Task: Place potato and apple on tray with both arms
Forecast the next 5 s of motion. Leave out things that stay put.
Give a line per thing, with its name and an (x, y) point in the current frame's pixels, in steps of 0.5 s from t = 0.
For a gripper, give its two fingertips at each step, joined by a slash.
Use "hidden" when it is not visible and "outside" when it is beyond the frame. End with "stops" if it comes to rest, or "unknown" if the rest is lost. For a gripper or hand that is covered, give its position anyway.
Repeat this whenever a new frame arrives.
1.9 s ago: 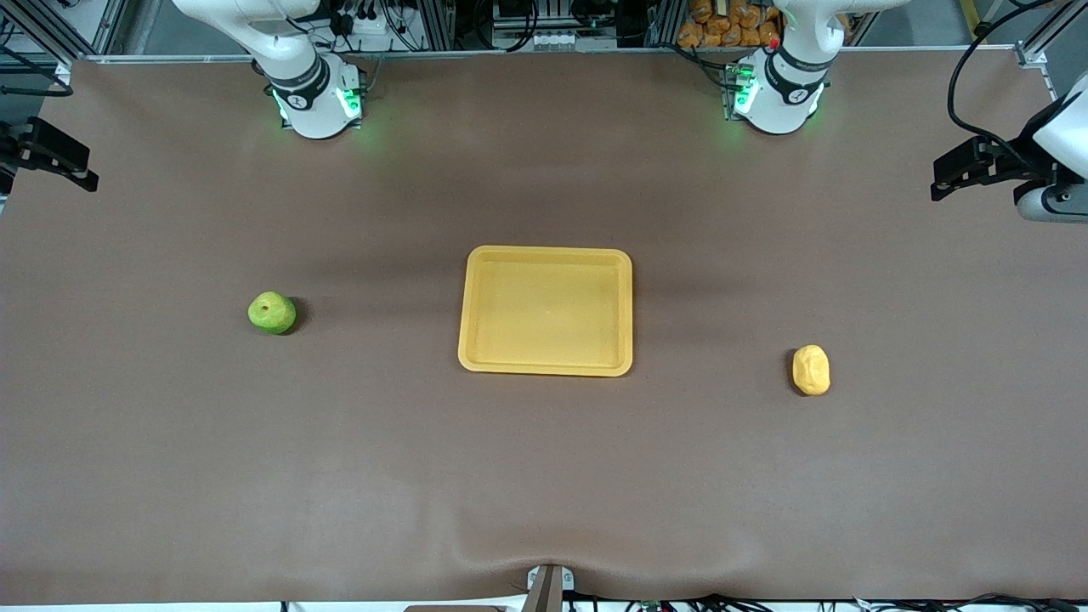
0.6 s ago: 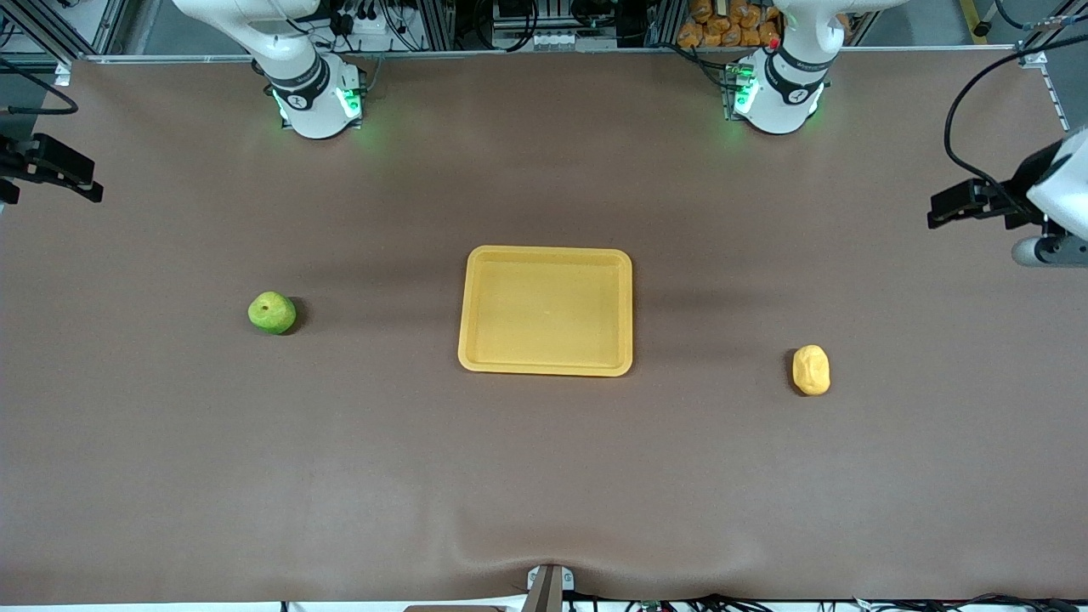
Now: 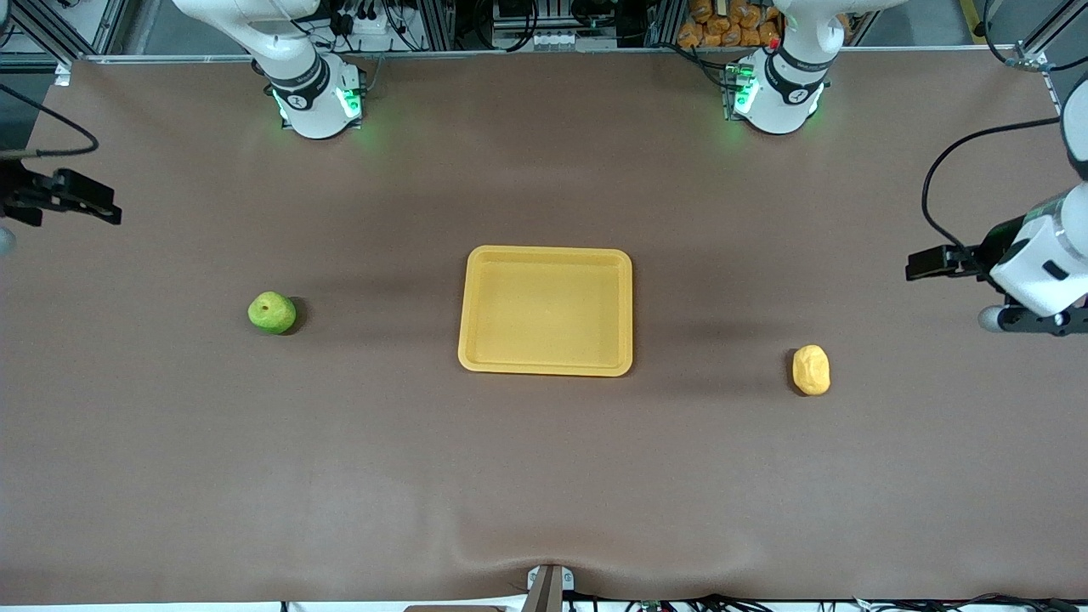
yellow potato: (811, 369) (811, 369) (811, 369) (811, 369) (811, 369) (811, 369) (811, 369) (812, 372) (824, 374) (804, 343) (742, 313)
robot's left gripper: (915, 280)/(981, 279) (886, 309)/(947, 310) (869, 338)/(923, 338) (840, 357)/(889, 357) (807, 366)/(854, 368) (792, 377)/(836, 379) (790, 376)/(835, 378) (800, 379)/(826, 380) (810, 384)/(836, 384) (808, 354)/(837, 354) (725, 314)/(754, 312)
robot's right gripper: (46, 220)/(118, 218) (77, 246)/(145, 243) (98, 259)/(162, 256) (124, 276)/(184, 273) (151, 291)/(207, 288) (171, 300)/(225, 297) (195, 306)/(244, 304) (221, 315)/(267, 313) (234, 317)/(277, 315) (238, 316)/(281, 316) (247, 316)/(289, 316)

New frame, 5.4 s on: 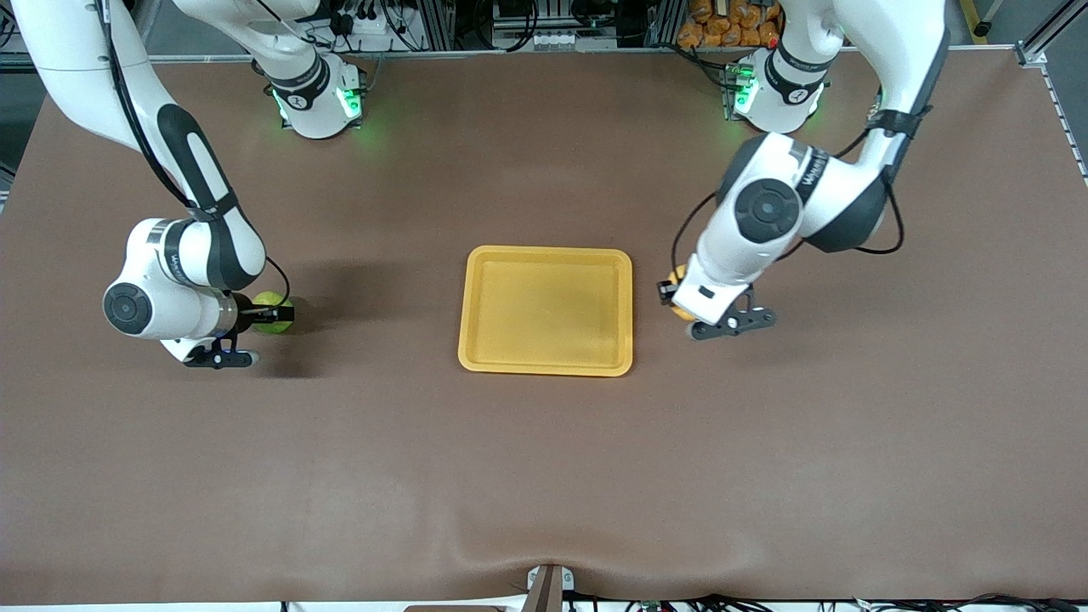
green apple: (270, 313) (265, 311) (262, 311) (278, 308) (304, 303) (331, 297) (361, 290) (400, 287) (437, 289) (471, 292) (492, 295)
yellow potato: (685, 294) (641, 299) (624, 298) (612, 301) (608, 306) stops
robot's left gripper: (675, 304)/(703, 298) (632, 312)/(661, 304) (602, 321)/(630, 318) (587, 308)/(613, 306) (598, 314)/(624, 312) (602, 315)/(627, 313) (590, 317)/(633, 312) (631, 346)/(682, 333) (719, 385)/(774, 370) (738, 370)/(797, 354) (821, 335)/(886, 326)
robot's right gripper: (252, 315)/(290, 315) (249, 313)/(286, 312) (241, 316)/(280, 314) (257, 313)/(298, 311) (283, 307)/(325, 305) (313, 300)/(355, 300) (342, 291)/(384, 293) (376, 289)/(418, 294) (424, 287)/(463, 296) (463, 289)/(500, 301) (477, 290)/(513, 304)

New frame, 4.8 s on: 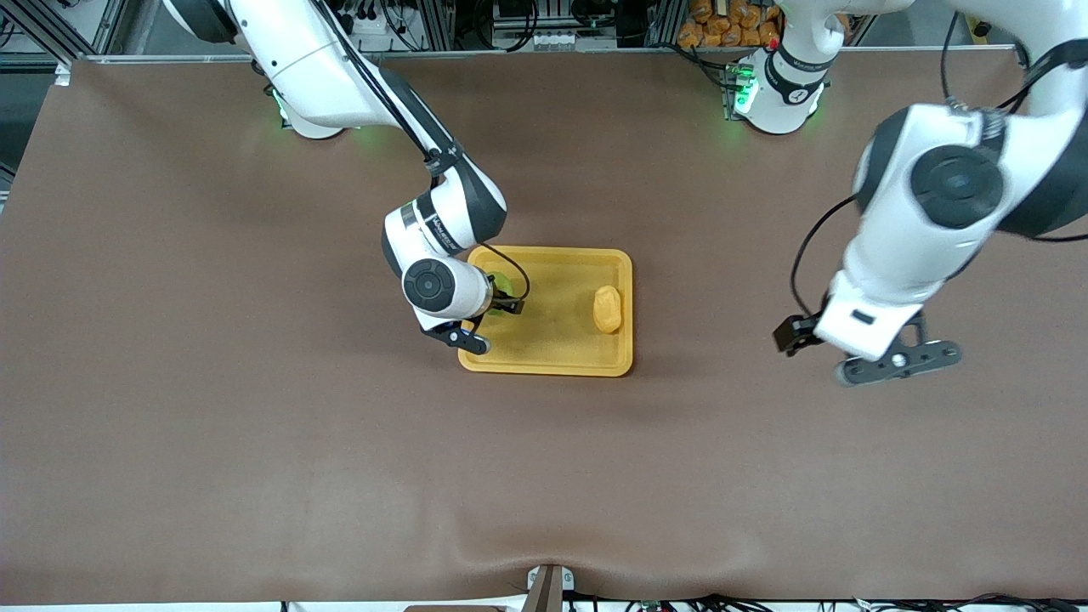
robot's left gripper: (794, 354)/(857, 340) (851, 303)/(917, 298) (878, 247)/(946, 244) (899, 217)/(970, 217) (906, 213)/(979, 217) (916, 211)/(991, 215) (913, 211)/(989, 216) (914, 211)/(989, 215) (911, 204)/(986, 211) stops
robot's right gripper: (475, 289)/(511, 302) (476, 291)/(515, 305) (475, 295)/(516, 310) (449, 310)/(492, 328) (401, 339)/(443, 363) (333, 364)/(374, 391) (286, 361)/(329, 389) (230, 337)/(279, 358) (157, 289)/(221, 296) (74, 235)/(145, 235) (61, 193)/(133, 190)

